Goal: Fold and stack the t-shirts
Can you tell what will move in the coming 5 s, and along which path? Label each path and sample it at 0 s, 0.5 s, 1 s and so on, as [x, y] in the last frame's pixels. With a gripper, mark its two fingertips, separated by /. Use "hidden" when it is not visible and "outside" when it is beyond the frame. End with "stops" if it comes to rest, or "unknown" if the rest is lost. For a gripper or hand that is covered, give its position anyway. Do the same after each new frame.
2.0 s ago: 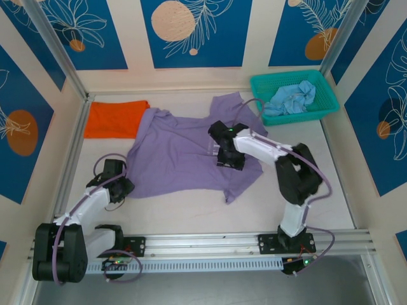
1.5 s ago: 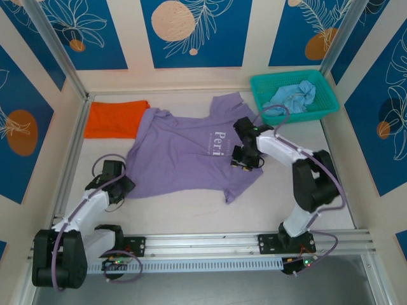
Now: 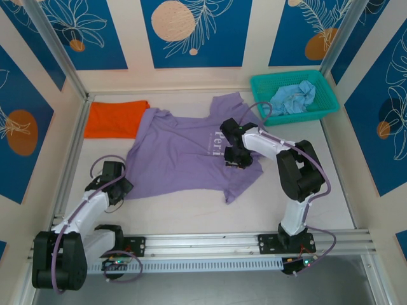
purple t-shirt: [196, 149] [196, 149] [196, 149] [197, 151] [199, 155] stops
robot's left gripper: [117, 195]/[125, 187] [117, 195]/[125, 186] [118, 195]/[125, 187] [119, 192]/[121, 190] [118, 198]/[127, 189] [121, 200]/[130, 192] [122, 200]/[128, 194] [122, 199]/[127, 194] [122, 199]/[126, 196] [125, 197]/[125, 197] [124, 199]/[129, 194]
robot's right gripper: [232, 165]/[238, 166] [232, 168]/[239, 169] [235, 168]/[238, 168] [240, 171]/[241, 172] [245, 182]/[246, 182] [249, 184]/[254, 187] [250, 181]/[256, 184] [246, 179]/[253, 182] [243, 182]/[247, 183] [246, 182]/[247, 182] [244, 176]/[245, 176]

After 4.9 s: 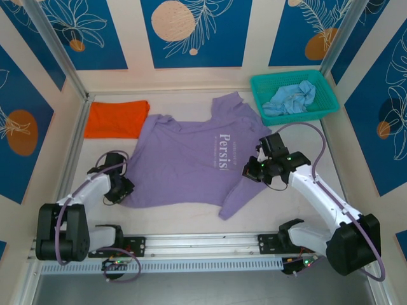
purple t-shirt: [199, 159] [204, 154] [210, 117] [207, 108] [198, 74] [192, 154] [186, 174] [182, 186] [182, 186] [184, 183] [188, 176]
teal plastic basket: [294, 97] [294, 97] [294, 97] [294, 97] [294, 97] [294, 97] [294, 97] [294, 97] [294, 97] [292, 99] [287, 103]
light blue t-shirt: [290, 100] [290, 100] [290, 100] [290, 100] [290, 100] [290, 100] [290, 100] [290, 100] [290, 100] [288, 102] [283, 106]
robot's left gripper: [124, 198]/[128, 194] [130, 173]/[130, 173] [125, 95]/[125, 95] [140, 56]/[140, 56] [105, 48]/[105, 48] [109, 185]/[109, 185] [95, 198]/[100, 191] [108, 162]/[114, 155] [118, 164]/[124, 160] [117, 168]/[122, 164] [124, 145]/[130, 140]
robot's right gripper: [244, 174]/[245, 174] [249, 157]/[250, 158] [273, 96]/[274, 97] [271, 48]/[271, 48] [295, 35]/[296, 35] [264, 170]/[264, 170] [264, 184]/[265, 185] [242, 155]/[250, 160] [211, 129]/[218, 132] [219, 131]/[224, 133] [230, 115]/[237, 122]

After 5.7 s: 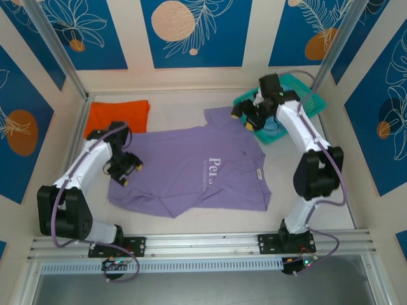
teal plastic basket: [279, 108] [284, 104] [288, 103] [291, 104] stops
light blue t-shirt: [277, 112] [282, 108] [285, 107] [288, 108] stops
robot's left gripper: [127, 181]/[137, 170] [130, 191]/[140, 181] [128, 194]/[139, 184] [126, 197]/[138, 188] [133, 200]/[142, 191] [135, 196]/[142, 189] [133, 196]/[141, 189] [134, 193]/[139, 189] [135, 191]/[138, 188] [133, 190]/[134, 190] [127, 196]/[127, 196]
robot's right gripper: [233, 116]/[245, 124] [241, 133]/[252, 141] [258, 130]/[267, 139] [247, 120]/[258, 130] [237, 151]/[250, 158] [246, 160]/[257, 165] [248, 157]/[256, 160] [249, 157]/[254, 159] [249, 160]/[254, 162] stops

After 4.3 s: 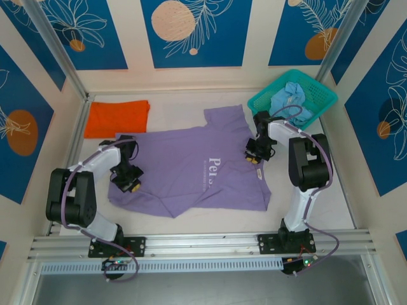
robot's left gripper: [135, 190]/[135, 190] [129, 193]/[129, 193] [126, 197]/[126, 197] [126, 197]/[126, 197] [114, 203]/[114, 203] [105, 213]/[105, 213] [103, 190]/[103, 190] [110, 168]/[110, 168] [108, 168]/[114, 167] [109, 164]/[122, 158] [131, 192]/[142, 186]
robot's right gripper: [249, 160]/[252, 161] [250, 160]/[251, 161] [247, 160]/[252, 163] [249, 162]/[250, 162] [247, 169]/[247, 169] [249, 178]/[250, 178] [247, 168]/[247, 168] [246, 147]/[246, 147] [243, 145]/[248, 148] [250, 144]/[260, 151] [236, 183]/[244, 187]

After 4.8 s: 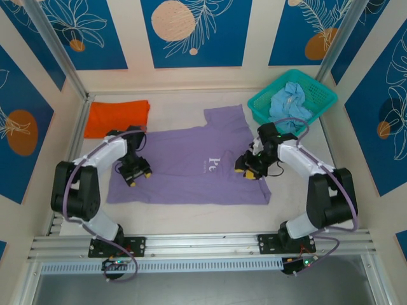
purple t-shirt: [192, 163] [190, 165] [189, 167] [188, 168] [189, 171] [191, 178] stops
robot's left gripper: [135, 184]/[145, 178] [126, 197]/[137, 189] [115, 204]/[130, 193] [128, 177]/[136, 172] [134, 201]/[141, 198] [133, 212]/[141, 209] [126, 166]/[139, 158] [114, 151]/[124, 143] [114, 148]/[123, 139] [115, 148]/[121, 141] [116, 148]/[120, 144]
robot's right gripper: [236, 170]/[244, 175] [238, 187]/[247, 193] [246, 188]/[257, 198] [229, 180]/[236, 183] [220, 205]/[224, 206] [225, 216]/[232, 218] [225, 154]/[239, 161] [229, 110]/[241, 114] [231, 112]/[240, 115] stops

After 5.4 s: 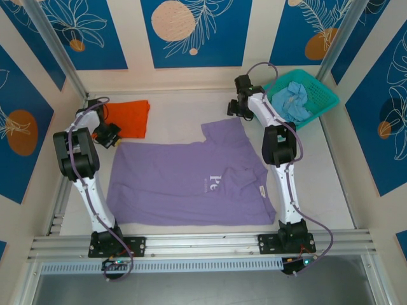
robot's left gripper: [119, 143]/[119, 143] [115, 145]/[115, 145] [109, 151]/[109, 151] [107, 152]/[107, 152] [107, 152]/[107, 152] [109, 152]/[109, 152] [110, 151]/[110, 151] [111, 149]/[111, 149] [112, 149]/[112, 149] [114, 138]/[114, 138] [117, 132]/[117, 132]
robot's right gripper: [232, 113]/[244, 115] [216, 103]/[228, 104] [222, 114]/[233, 115] [223, 115]/[235, 117] [224, 120]/[229, 120] [204, 123]/[214, 123] [212, 110]/[221, 112] [213, 115]/[220, 116] [215, 117]/[216, 117] [220, 108]/[220, 108] [237, 98]/[238, 98]

